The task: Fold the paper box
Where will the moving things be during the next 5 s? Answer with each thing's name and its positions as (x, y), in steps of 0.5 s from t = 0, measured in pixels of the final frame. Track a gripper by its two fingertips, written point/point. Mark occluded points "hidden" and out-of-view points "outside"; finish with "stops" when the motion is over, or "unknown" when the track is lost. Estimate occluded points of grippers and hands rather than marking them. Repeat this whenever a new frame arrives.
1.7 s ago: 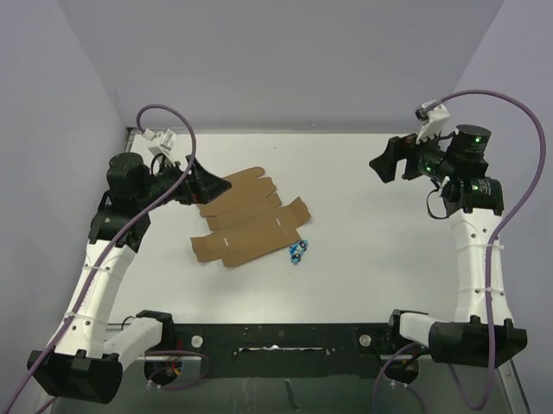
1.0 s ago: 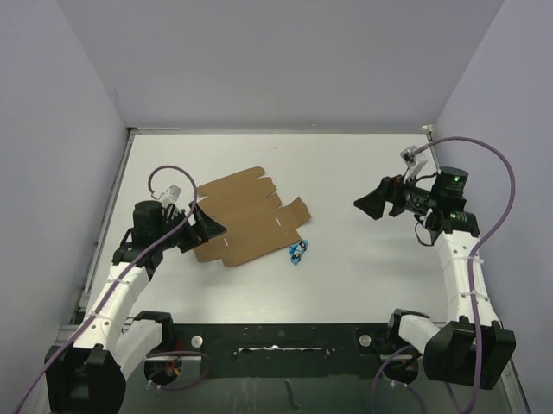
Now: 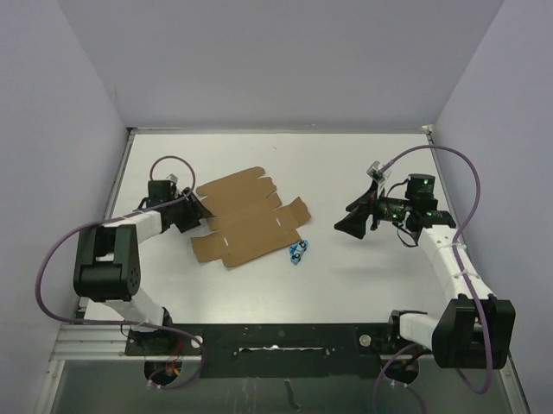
brown cardboard box blank: (249, 219) (248, 216) (247, 212) (256, 210) (269, 209) (275, 208) (279, 211) stops
robot's left gripper: (200, 223)/(210, 214) (216, 224)/(217, 223) (222, 218)/(223, 217) (241, 215)/(242, 215) (252, 209)/(252, 209) (260, 207)/(261, 207) (264, 209)/(265, 209) (262, 209)/(263, 209) (262, 211)/(262, 211) (263, 213)/(263, 213) (256, 214)/(257, 214)
robot's right gripper: (335, 225)/(346, 208) (330, 226)/(340, 210) (325, 230)/(335, 219) (327, 222)/(338, 217) (334, 216)/(345, 214) (333, 214)/(343, 214) (329, 214)/(339, 213) (328, 215)/(338, 212) (322, 211)/(331, 207) (313, 208)/(320, 205) (314, 208)/(314, 208)

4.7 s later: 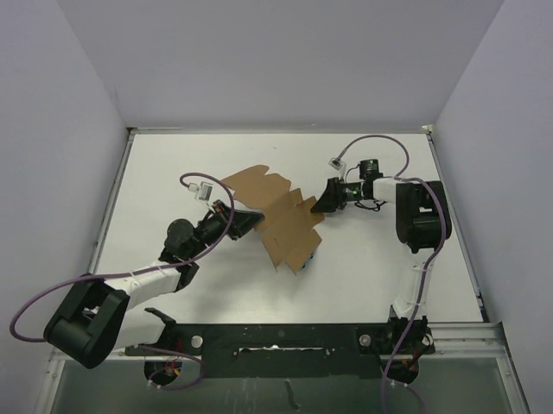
brown cardboard box blank: (278, 216) (280, 209) (282, 203) (279, 201) (275, 204) (276, 202) (276, 202) (271, 205) (264, 209) stops
robot's left gripper: (262, 213)/(263, 214) (230, 216)/(241, 214) (194, 202)/(207, 193) (204, 164)/(211, 158) (215, 173)/(218, 168) (214, 180)/(219, 174) (224, 179)/(224, 177) (224, 179)/(224, 178) (221, 200)/(222, 200) (221, 216)/(222, 217) (221, 209)/(223, 210)
robot's right gripper: (311, 211)/(315, 208) (328, 192)/(329, 192) (336, 194)/(337, 193) (332, 190)/(333, 188) (329, 190)/(329, 189) (330, 189)/(330, 188) (330, 189)/(330, 188) (330, 189)/(331, 185) (320, 212)/(326, 198) (334, 202)/(340, 200) (340, 197)/(344, 197)

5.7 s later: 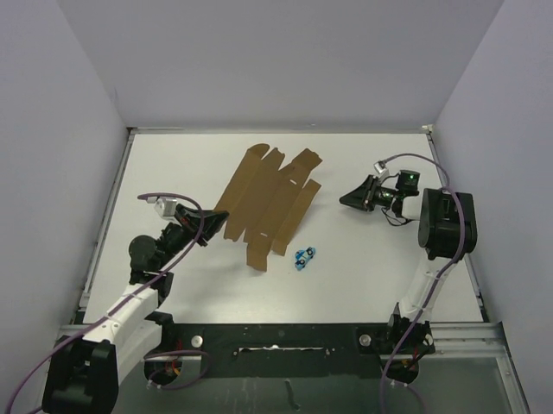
robot's left gripper: (226, 210)/(227, 211) (228, 211)/(229, 212) (228, 211)/(229, 212) (227, 211)/(228, 211) (228, 211)/(229, 212) (228, 210)/(229, 211) (227, 212)/(228, 213) (227, 213)/(228, 213) (225, 212)/(226, 213) (227, 196)/(227, 197) (225, 186)/(226, 187)
robot's right gripper: (339, 199)/(340, 201) (324, 184)/(324, 185) (317, 183)/(317, 184) (312, 188)/(312, 190) (306, 196)/(307, 197) (302, 195)/(303, 194) (301, 199)/(301, 199) (300, 203)/(300, 203) (305, 200)/(305, 200) (359, 170)/(369, 148) (340, 158)/(342, 147)

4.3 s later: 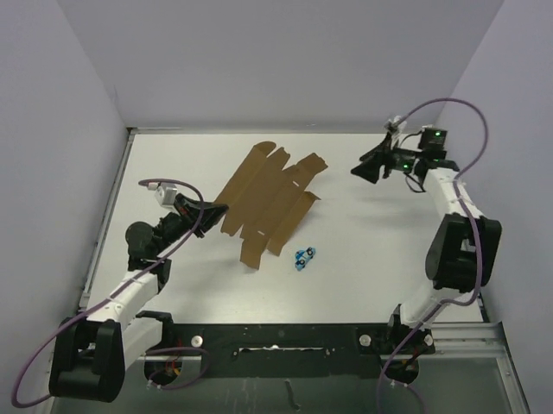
brown cardboard box blank: (268, 199) (271, 198) (275, 197) (274, 199) (272, 199) (271, 196) (268, 198) (255, 195) (245, 223) stops
robot's left gripper: (226, 204)/(227, 204) (224, 183)/(225, 184) (227, 189)/(227, 190) (228, 190)/(228, 192) (229, 192)/(229, 193) (231, 192)/(231, 193) (229, 187)/(229, 188) (212, 187)/(213, 186) (205, 210)/(206, 209) stops
robot's right gripper: (350, 171)/(358, 160) (340, 165)/(343, 141) (320, 172)/(321, 167) (312, 189)/(311, 177) (306, 194)/(304, 180) (300, 191)/(300, 187) (309, 203)/(307, 178) (292, 251)/(286, 224) (275, 276)/(270, 249) (275, 267)/(274, 249) (275, 261)/(275, 247)

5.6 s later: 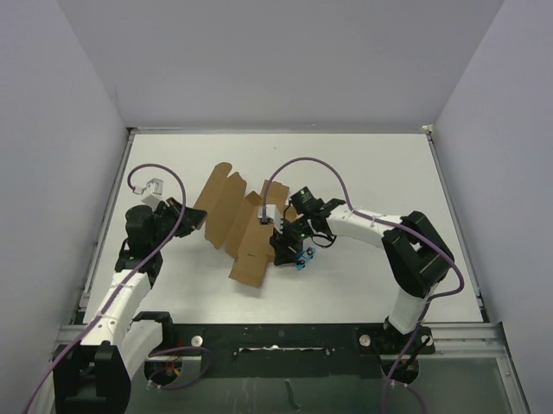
brown cardboard box blank: (246, 223) (246, 221) (246, 220) (250, 225) (250, 225) (249, 224) (253, 224) (256, 219) (259, 209) (264, 225) (265, 227)
robot's left gripper: (204, 212)/(205, 211) (205, 212)/(206, 211) (207, 212)/(208, 211) (212, 218)/(213, 217) (213, 218)/(214, 218) (212, 217)/(214, 217) (219, 217)/(220, 216) (218, 206)/(219, 206) (223, 190)/(224, 191) (237, 206)/(238, 207) (238, 207)/(239, 208)
robot's right gripper: (276, 262)/(277, 251) (276, 258)/(277, 254) (277, 260)/(281, 247) (253, 262)/(252, 240) (244, 265)/(248, 246) (247, 245)/(249, 238) (246, 242)/(251, 232) (275, 228)/(277, 208) (316, 213)/(324, 200) (320, 208)/(331, 192) (312, 214)/(321, 199)

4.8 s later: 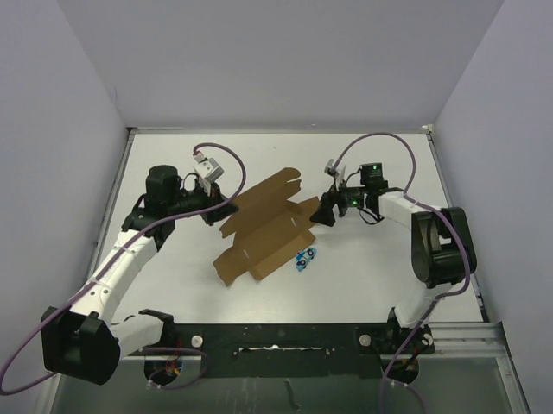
brown cardboard box blank: (264, 227) (265, 227) (261, 216) (256, 213) (254, 216) (254, 219) stops
robot's right gripper: (311, 218)/(321, 202) (312, 208)/(313, 205) (305, 197)/(306, 196) (299, 199)/(300, 198) (297, 205)/(298, 204) (297, 210)/(297, 209) (297, 219)/(299, 206) (312, 192)/(316, 178) (297, 205)/(298, 198) (296, 217)/(295, 203) (290, 225)/(288, 209)

